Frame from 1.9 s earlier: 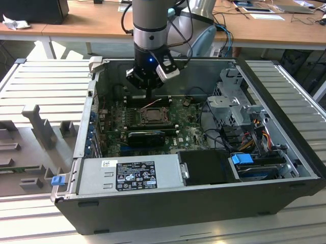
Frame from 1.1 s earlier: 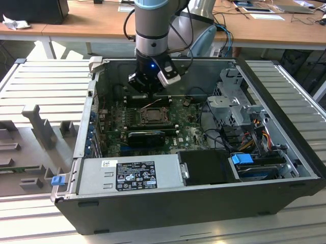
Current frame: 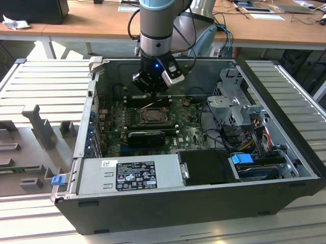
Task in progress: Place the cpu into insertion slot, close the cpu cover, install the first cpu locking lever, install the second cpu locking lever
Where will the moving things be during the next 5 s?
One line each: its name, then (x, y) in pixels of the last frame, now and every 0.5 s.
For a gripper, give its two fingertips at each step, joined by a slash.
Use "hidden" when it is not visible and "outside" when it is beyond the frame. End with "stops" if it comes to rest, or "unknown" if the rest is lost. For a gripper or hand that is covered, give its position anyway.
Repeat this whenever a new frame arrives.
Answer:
gripper: (153, 101)/(153, 101) (155, 101)/(155, 101) (156, 102)/(156, 102) (157, 102)/(156, 102) (158, 103)/(158, 103) (158, 103)/(157, 103) (158, 104)/(157, 104) (157, 105)/(157, 105) stops

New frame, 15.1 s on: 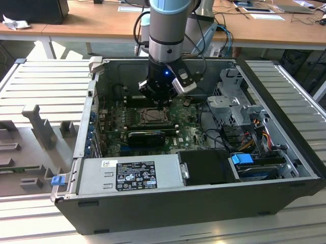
gripper: (160, 109)/(160, 109) (160, 109)/(160, 109) (161, 114)/(161, 114) (161, 118)/(160, 118) (150, 120)/(150, 120) (148, 122)/(148, 122) (146, 123)/(146, 123) (143, 122)/(143, 122) (142, 125)/(141, 125) stops

